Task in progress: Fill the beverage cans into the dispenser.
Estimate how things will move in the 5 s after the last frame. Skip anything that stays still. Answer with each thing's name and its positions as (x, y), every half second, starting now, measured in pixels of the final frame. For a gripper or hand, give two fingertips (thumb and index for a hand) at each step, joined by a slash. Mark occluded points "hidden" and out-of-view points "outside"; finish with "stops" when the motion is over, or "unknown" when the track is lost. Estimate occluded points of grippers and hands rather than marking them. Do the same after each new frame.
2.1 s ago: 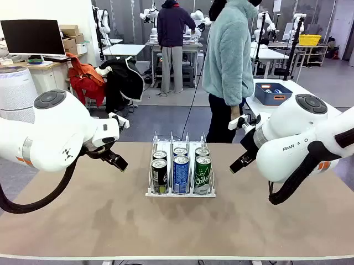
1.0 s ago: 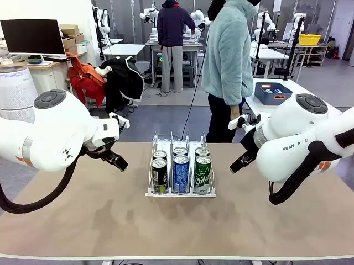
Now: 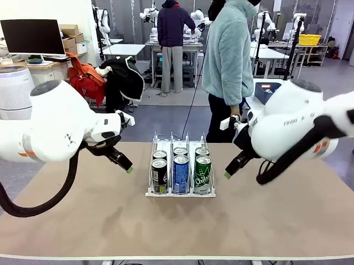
robot's left gripper: (130, 170)/(115, 159) (114, 153)/(107, 142) (105, 134)/(100, 121) (107, 135)/(101, 122) (105, 123)/(101, 112) (91, 93)/(89, 84) (79, 76)/(76, 65) (75, 73)/(71, 61) stops
robot's right gripper: (242, 163)/(228, 175) (252, 146)/(243, 156) (262, 128)/(256, 135) (261, 129)/(255, 136) (266, 113)/(262, 119) (281, 74)/(279, 80) (291, 47)/(288, 56) (295, 42)/(291, 52) (295, 42)/(290, 52) (307, 30)/(299, 36) (308, 30)/(301, 36)

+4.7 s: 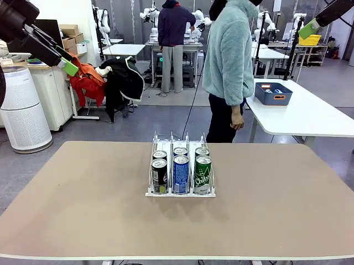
hand on the left: (243, 125)/(239, 129) (243, 125)/(239, 129) (243, 125)/(239, 129) (243, 126)/(239, 129) (243, 126)/(239, 129) (244, 126)/(240, 129) (244, 126)/(240, 129) (244, 126)/(240, 129) (255, 110)/(251, 114) (275, 88)/(275, 94) (277, 91)/(280, 97)
robot's left gripper: (75, 73)/(72, 61) (75, 67)/(72, 55) (69, 41)/(69, 32) (70, 37)/(70, 28) (70, 37)/(70, 28) (67, 25)/(65, 22) stops

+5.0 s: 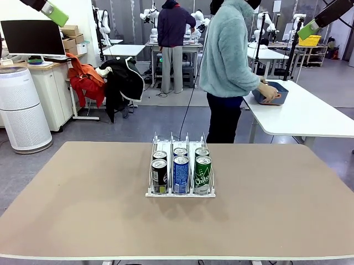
blue plastic bin: (269, 93) (261, 88) (244, 91) (214, 98) (184, 104) (174, 107) (173, 107) (175, 102) (179, 101) (178, 99) (176, 98)
black beverage can: hidden hidden (232, 93) (209, 95) (180, 100) (171, 103) (170, 102) (172, 99) hidden (141, 47) (111, 52)
hand on the left: (277, 91)/(280, 97) (260, 85)/(259, 91) (232, 87)/(231, 94) (189, 92)/(188, 100) (155, 96)/(151, 103) (144, 99)/(139, 105) (146, 96)/(142, 103) (165, 84)/(163, 92) (175, 89)/(170, 97) (146, 61)/(152, 66) (115, 53)/(107, 60)
hand on the right: (263, 82)/(267, 83) (263, 77)/(268, 78) (254, 80)/(258, 82) (234, 88)/(241, 90) (213, 94)/(221, 99) (203, 95)/(211, 104) (201, 93)/(211, 104) (205, 88)/(213, 97) (207, 87)/(215, 96) (207, 85)/(214, 95) (204, 85)/(212, 94)

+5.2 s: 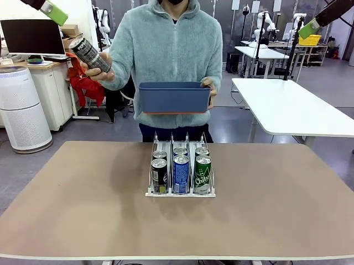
blue plastic bin: (174, 98) (173, 100) (177, 99) (181, 98) (183, 98) (182, 97) stops
black beverage can: (91, 56) (89, 66) (93, 66) (97, 67) (101, 68) (101, 67) (100, 67) (99, 67) (97, 66) (95, 64) (93, 63)
hand on the left: (103, 55)/(82, 64) (101, 63)/(80, 73) (105, 62)/(85, 74) (109, 63)/(90, 76) (112, 65)/(92, 76) (112, 63)/(93, 75) (111, 64)/(92, 76) (109, 63)/(90, 75) (108, 63)/(89, 74) (106, 61)/(87, 73) (104, 60)/(85, 71)
hand on the right: (202, 85)/(210, 94) (201, 86)/(210, 96) (207, 86)/(214, 96) (211, 86)/(217, 96) (213, 86)/(219, 97) (213, 85)/(219, 96) (213, 86)/(219, 97) (212, 86)/(218, 97) stops
robot's left gripper: (66, 24)/(65, 20) (66, 24)/(65, 20) (66, 24)/(65, 20) (66, 24)/(65, 20) (64, 28)/(60, 21) (67, 50)/(58, 38) (76, 58)/(64, 47) (77, 57)/(65, 46) (81, 62)/(70, 51) (88, 63)/(76, 51) (93, 64)/(81, 53)

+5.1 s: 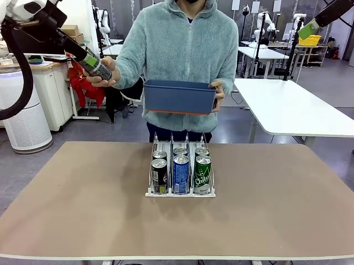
hand on the left: (103, 60)/(84, 71) (102, 60)/(83, 71) (101, 60)/(83, 72) (101, 60)/(83, 71) (102, 59)/(84, 71) (102, 59)/(84, 71) (102, 59)/(84, 71) (102, 59)/(83, 71) (104, 61)/(84, 75) (114, 66)/(96, 87) (134, 73)/(138, 100)
robot's left gripper: (94, 64)/(82, 53) (96, 66)/(86, 56) (95, 68)/(88, 62) stops

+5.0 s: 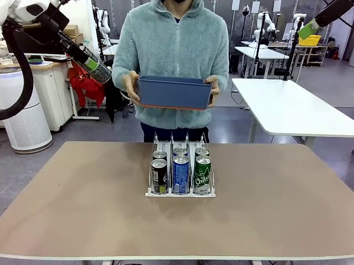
blue plastic bin: (175, 93) (180, 94) (184, 94) stops
black beverage can: (92, 65) (102, 82) (111, 101) (117, 113) (123, 123) (134, 138) (138, 142) (139, 145) (146, 157) (156, 173) (158, 176)
hand on the left: (134, 73)/(138, 100) (143, 76)/(145, 101) (147, 77)/(150, 101) (149, 77)/(152, 101) stops
hand on the right: (205, 81)/(212, 92) (209, 82)/(216, 92) (212, 82)/(219, 92) stops
robot's left gripper: (95, 67)/(88, 60) (104, 82)/(96, 77) (121, 114)/(113, 107) (120, 115)/(112, 108) (128, 125)/(120, 118) (139, 142)/(131, 132) (141, 143)/(133, 133) (143, 145)/(135, 135) (152, 160)/(143, 149) (162, 176)/(153, 165) (162, 177)/(153, 166)

